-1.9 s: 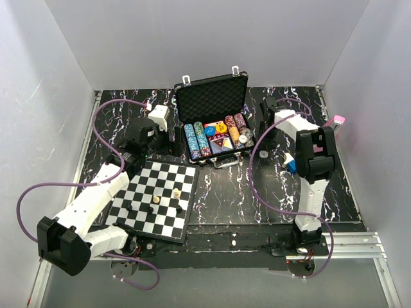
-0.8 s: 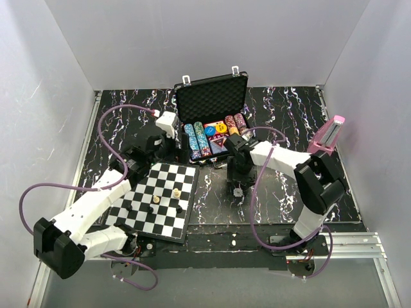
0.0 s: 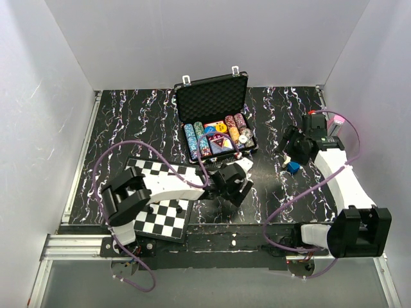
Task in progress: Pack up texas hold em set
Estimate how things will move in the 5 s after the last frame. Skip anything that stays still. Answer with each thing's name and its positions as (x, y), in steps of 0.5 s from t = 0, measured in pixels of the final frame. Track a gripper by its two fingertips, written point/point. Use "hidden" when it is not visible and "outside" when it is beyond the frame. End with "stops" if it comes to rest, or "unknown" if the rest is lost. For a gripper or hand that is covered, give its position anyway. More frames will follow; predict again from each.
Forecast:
robot's left gripper: (225, 185)/(241, 197) (229, 187)/(243, 198) (232, 188)/(242, 195) (233, 189)/(241, 194) (233, 185)/(238, 189) (230, 185)/(243, 194) (229, 188)/(241, 197) (232, 188)/(241, 196) (233, 189)/(240, 194) (234, 177)/(241, 183) (226, 152)/(233, 158)
robot's right gripper: (275, 151)/(290, 158) (274, 158)/(287, 165) (274, 158)/(288, 165) (275, 158)/(288, 165) (275, 159)/(289, 166) (275, 160)/(289, 167) (275, 161)/(288, 168) (274, 160)/(288, 167) (274, 160)/(288, 168) (273, 160)/(287, 167) (256, 152)/(263, 156)

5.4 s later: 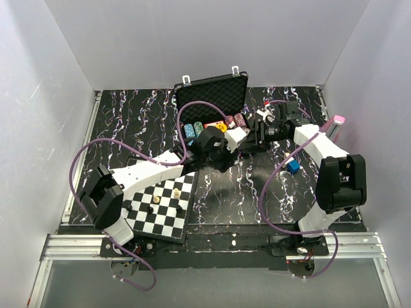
white poker chip: (236, 161) (236, 161) (236, 161) hidden (241, 139) hidden hidden hidden hidden hidden hidden
robot's left gripper: (227, 156)/(233, 163) (227, 156)/(232, 163) (228, 154)/(234, 161) (215, 147)/(231, 163) (180, 134)/(200, 143) (178, 136)/(198, 144) (175, 135)/(195, 141) stops
robot's right gripper: (238, 148)/(242, 150) (233, 155)/(236, 157) (232, 157)/(232, 157) (240, 150)/(240, 150) (244, 138)/(244, 138) (240, 141)/(240, 141) (240, 142)/(240, 142) (241, 141)/(241, 141) (236, 144)/(236, 144) stops

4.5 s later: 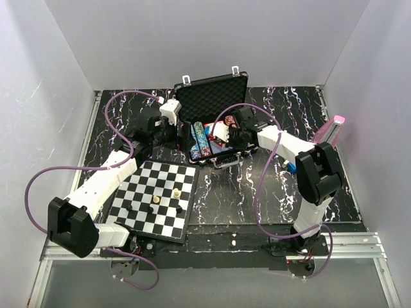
robot's right gripper: (234, 144)/(234, 144) (235, 143)/(235, 143) (245, 139)/(245, 139) (244, 142)/(244, 142) (242, 142)/(242, 142) (240, 142)/(240, 142) (237, 141)/(237, 141) (233, 143)/(233, 143) (235, 140)/(235, 140) (243, 130)/(243, 130) (243, 134)/(243, 134)

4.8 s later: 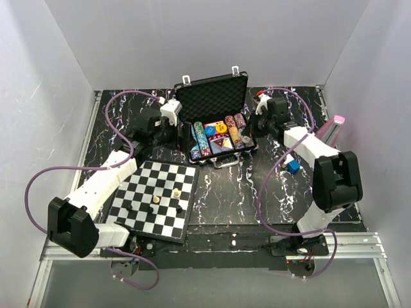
white poker chip: (242, 132) (243, 132) (245, 137) (247, 135) (247, 135) (247, 139) (247, 139) (247, 139) (247, 139) hidden hidden
black poker case: (216, 120) (216, 120) (216, 120) (216, 120) (216, 120) (216, 120) (216, 120) (216, 120) (216, 120) (218, 130) (220, 137)
robot's left gripper: (176, 136)/(196, 142) (176, 136)/(196, 142) (176, 136)/(196, 142) (176, 136)/(196, 142) (176, 135)/(196, 142) (175, 114)/(197, 121) (190, 79)/(212, 83) (201, 77)/(221, 81) (205, 78)/(225, 82) (226, 119)/(245, 124) (224, 107)/(244, 113)
robot's right gripper: (243, 132)/(243, 132) (245, 132)/(245, 132) (244, 132)/(247, 132) (240, 130)/(255, 132) (249, 128)/(266, 130) (262, 139)/(280, 143) (272, 140)/(289, 145) (267, 139)/(283, 143) (267, 140)/(283, 144) (270, 140)/(287, 144) (274, 140)/(292, 144)

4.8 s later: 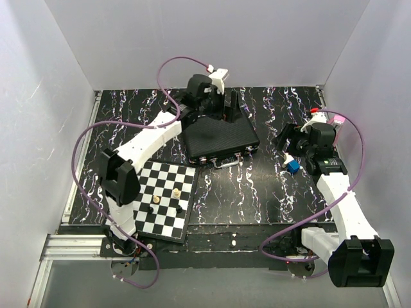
robot's left gripper: (224, 111)/(243, 117) (221, 128)/(234, 134) (220, 139)/(227, 143) stops
robot's right gripper: (274, 139)/(292, 143) (271, 143)/(286, 146) (266, 148)/(278, 152) (255, 141)/(260, 142) (245, 146)/(247, 147) (247, 159)/(249, 159) (257, 144)/(258, 144) (253, 148)/(253, 148) (249, 149)/(249, 149) (249, 151)/(249, 151) (249, 152)/(249, 152)

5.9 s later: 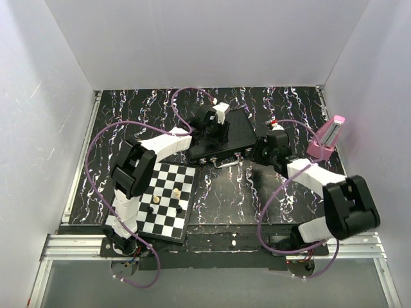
robot's left gripper: (219, 139)/(227, 143) (206, 140)/(224, 148) (201, 142)/(213, 147) (203, 159)/(213, 162) (206, 161)/(213, 164) (202, 173)/(209, 175) (207, 157)/(214, 159) (206, 160)/(213, 162) (206, 161)/(212, 163) (206, 162)/(212, 163) (205, 171)/(211, 173)
robot's right gripper: (248, 155)/(253, 157) (252, 137)/(262, 138) (245, 134)/(247, 135) (244, 135)/(246, 135) stops

